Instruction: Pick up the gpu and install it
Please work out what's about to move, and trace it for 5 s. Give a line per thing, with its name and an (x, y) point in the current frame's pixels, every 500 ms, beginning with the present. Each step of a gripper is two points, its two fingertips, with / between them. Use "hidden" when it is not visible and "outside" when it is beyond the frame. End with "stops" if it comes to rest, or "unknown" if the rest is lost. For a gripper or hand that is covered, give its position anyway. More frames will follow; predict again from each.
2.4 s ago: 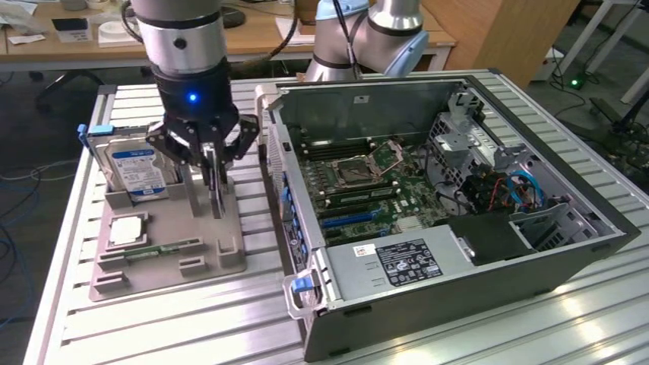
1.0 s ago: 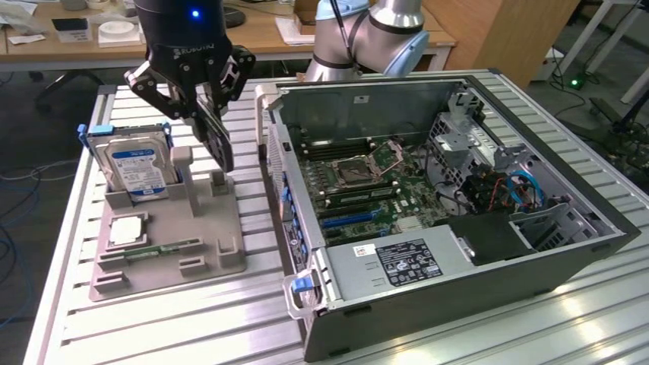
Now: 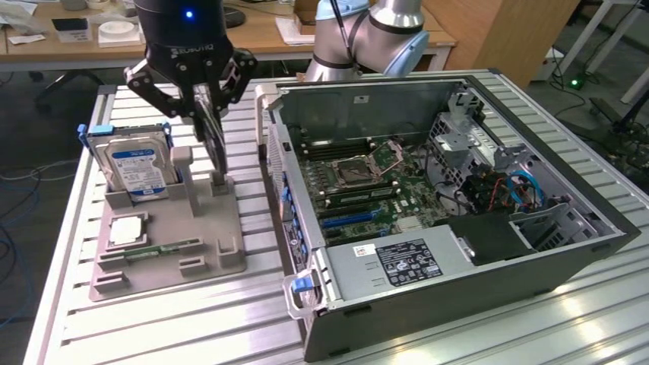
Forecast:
graphics card: (212, 135) (211, 137) (211, 138) (210, 136) (208, 129) (206, 120) (204, 115) (203, 108) (202, 102) (201, 97) (202, 96)
gripper: (216, 135)/(202, 139) (216, 136)/(202, 138) (216, 136)/(201, 138) (216, 135)/(201, 137) (215, 131)/(200, 133) (214, 126)/(199, 128) (213, 121)/(198, 123) (212, 115)/(197, 117) (211, 109)/(196, 111) (211, 104)/(195, 106) (211, 104)/(195, 105)

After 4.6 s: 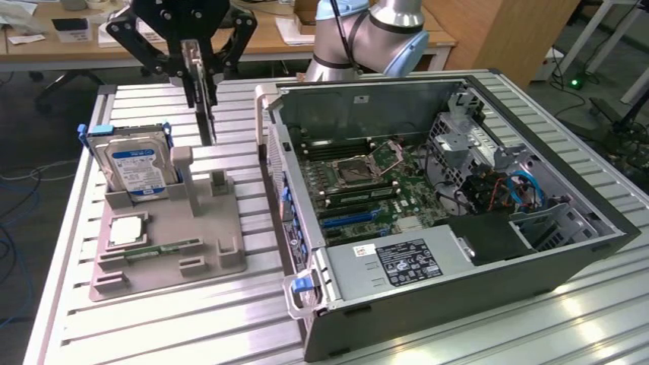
graphics card: (201, 96) (203, 96) (207, 95) (220, 95) (229, 94) (235, 93) (241, 93) (248, 92) (256, 91) (263, 91) (271, 90)
gripper: (211, 104)/(195, 106) (211, 104)/(195, 105) (216, 103)/(200, 105) (230, 102)/(215, 104) (235, 102)/(220, 104) (239, 102)/(224, 103) (247, 102)/(232, 103) (255, 101)/(240, 102) (261, 101)/(246, 102) (269, 100)/(254, 101) (276, 100)/(261, 101)

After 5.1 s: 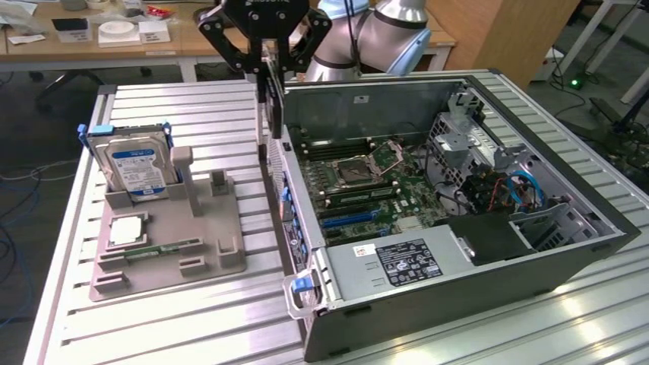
graphics card: (273, 90) (279, 90) (285, 89) (290, 89) (296, 89) (302, 89) (307, 89) (312, 88) (317, 88) (322, 88) (327, 87)
gripper: (277, 100)/(262, 101) (283, 99)/(269, 101) (288, 99)/(274, 100) (293, 99)/(279, 100) (298, 99)/(284, 100) (304, 98)/(290, 99) (309, 98)/(295, 99) (313, 98)/(300, 99) (318, 97)/(305, 98) (323, 97)/(310, 98) (328, 97)/(315, 98)

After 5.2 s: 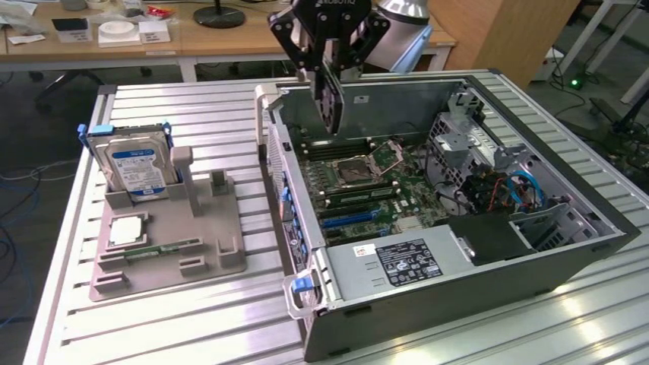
graphics card: (329, 87) (333, 87) (338, 86) (343, 86) (348, 85) (354, 85) (360, 85) (366, 84) (373, 84) (380, 83) (386, 83)
gripper: (330, 97)/(317, 97) (334, 96)/(321, 97) (338, 96)/(325, 97) (343, 96)/(330, 97) (347, 95)/(334, 96) (352, 95)/(339, 96) (357, 95)/(345, 96) (363, 95)/(350, 95) (369, 94)/(356, 95) (376, 94)/(364, 95) (383, 93)/(371, 94)

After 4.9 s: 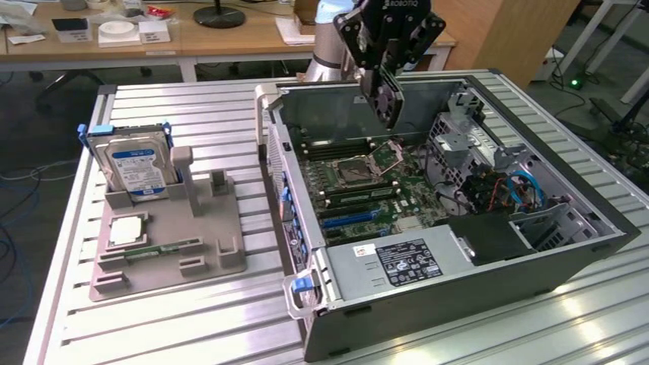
graphics card: (385, 83) (390, 82) (395, 82) (401, 81) (405, 81) stops
gripper: (382, 93)/(370, 94) (387, 93)/(375, 94) (392, 93)/(381, 94) (398, 93)/(386, 94) (403, 93)/(392, 94) (409, 92)/(398, 93) stops

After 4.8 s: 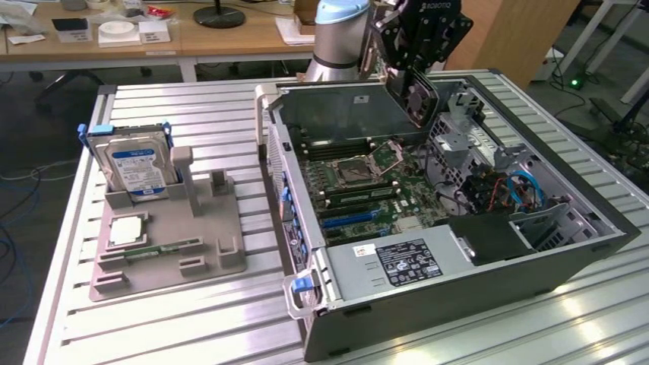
graphics card: (409, 81) (407, 81) (406, 81) (404, 81) (402, 80) (400, 80) (398, 80) stops

